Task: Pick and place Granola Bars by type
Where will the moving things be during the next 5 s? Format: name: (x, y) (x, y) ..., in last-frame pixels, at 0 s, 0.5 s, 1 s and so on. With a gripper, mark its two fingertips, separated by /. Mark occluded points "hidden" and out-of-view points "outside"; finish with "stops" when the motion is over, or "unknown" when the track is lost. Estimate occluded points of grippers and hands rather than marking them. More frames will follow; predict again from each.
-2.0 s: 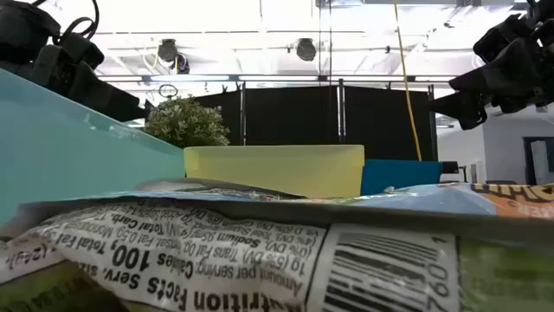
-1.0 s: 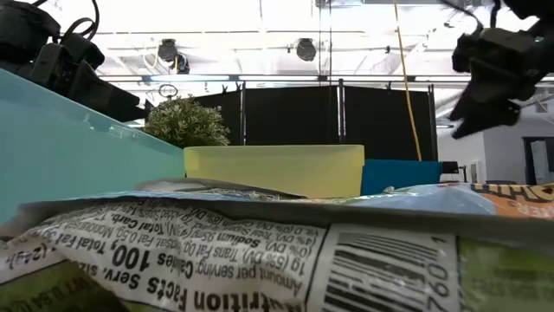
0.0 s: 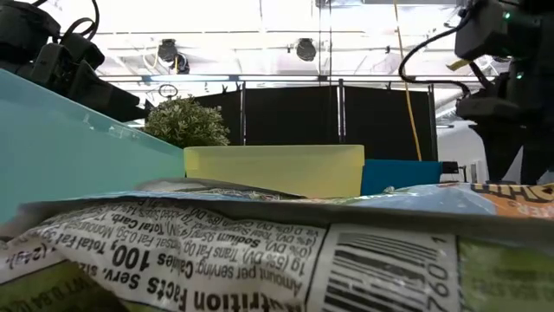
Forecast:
blue and red granola bar: hidden hidden hidden (511, 192) (511, 190) (500, 181) (475, 158) (449, 135) (436, 107) (428, 96) (420, 90)
robot's right gripper: (498, 181)/(528, 185) (484, 198)/(518, 201) (492, 204)/(523, 204) (503, 204)/(512, 204) (507, 204)/(507, 204) (502, 201)/(502, 201) (475, 176)/(475, 176) (433, 131)/(433, 131) (419, 102)/(419, 102) (411, 91)/(411, 91) (406, 86)/(406, 86)

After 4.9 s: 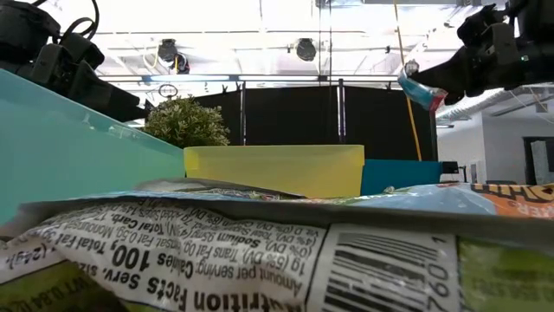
blue and red granola bar: (421, 88) (417, 95) (413, 102) (406, 100) (392, 100) (377, 111) (368, 119) (369, 136) (375, 159) hidden hidden
robot's right gripper: (407, 83)/(407, 83) (405, 94)/(405, 94) (404, 98)/(404, 98) (397, 97)/(397, 97) (386, 98)/(386, 98) (367, 107)/(367, 107) (358, 117)/(358, 117) (361, 134)/(361, 134) (366, 159)/(366, 159) (366, 171)/(367, 172) (364, 170)/(367, 172)

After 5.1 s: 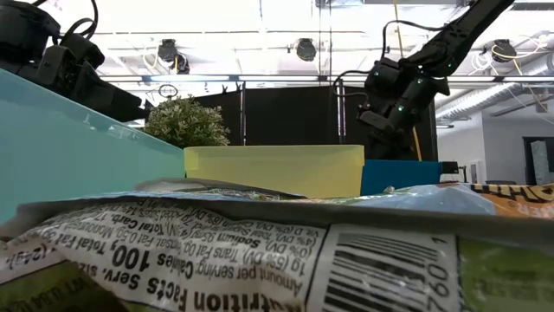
robot's right gripper: (362, 169)/(366, 171) (376, 144)/(379, 148) (393, 120)/(392, 126) (422, 101)/(412, 110) (426, 103)/(415, 111) (417, 101)/(411, 106) (425, 114)/(419, 117) (428, 117)/(422, 120) (428, 117)/(422, 122) (422, 100)/(414, 107) (424, 105)/(422, 106)

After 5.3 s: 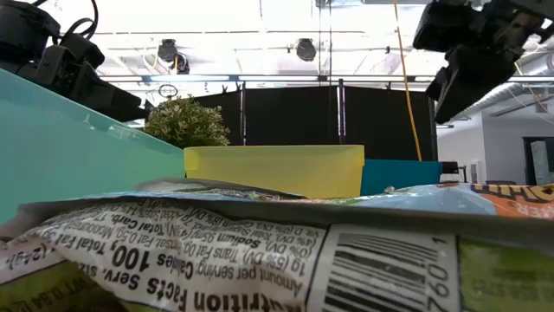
blue and red granola bar: hidden hidden hidden hidden hidden hidden hidden hidden hidden (431, 183) (414, 173)
robot's right gripper: (438, 119)/(437, 119) (465, 149)/(465, 149) (480, 169)/(480, 169) (484, 179)/(484, 179) (484, 175)/(487, 184) (480, 182)/(484, 190) (477, 195)/(480, 201) (477, 197)/(479, 201) (478, 199)/(478, 199) (453, 186)/(453, 186) (431, 181)/(431, 181)

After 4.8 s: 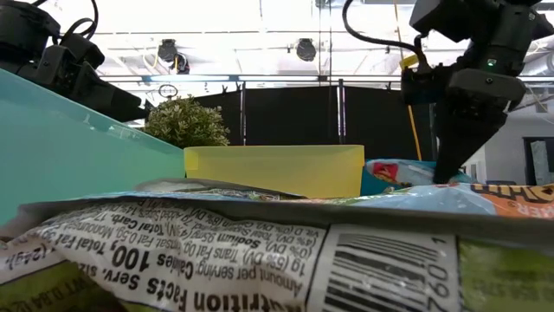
blue and red granola bar: (418, 176) (409, 170) (403, 162) (427, 151) (414, 138) (402, 125) (390, 117) (379, 115) (367, 114) (374, 133) (381, 152)
robot's right gripper: (436, 180)/(436, 180) (421, 176)/(421, 177) (420, 176)/(420, 176) (448, 167)/(447, 167) (459, 159)/(459, 159) (425, 149)/(425, 149) (397, 131)/(397, 131) (376, 112)/(376, 112) (371, 120)/(371, 120) (383, 133)/(383, 133) (387, 156)/(387, 156)

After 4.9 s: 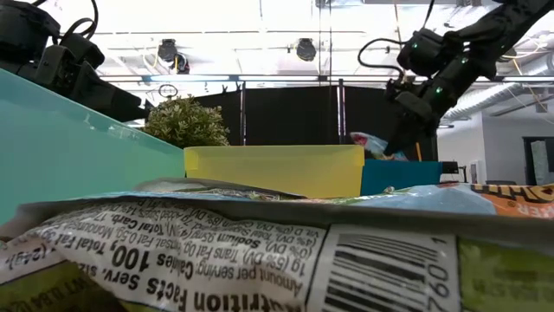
blue and red granola bar: (379, 148) (389, 165) hidden hidden hidden hidden hidden hidden hidden hidden hidden
robot's right gripper: (386, 153)/(386, 153) (393, 170)/(393, 170) (394, 177)/(394, 177) (394, 177)/(394, 177) (386, 172)/(388, 173) (383, 170)/(387, 173) (356, 142)/(359, 147) (354, 119)/(351, 127) (401, 117)/(391, 130) (431, 131)/(420, 141) (444, 138)/(437, 144)

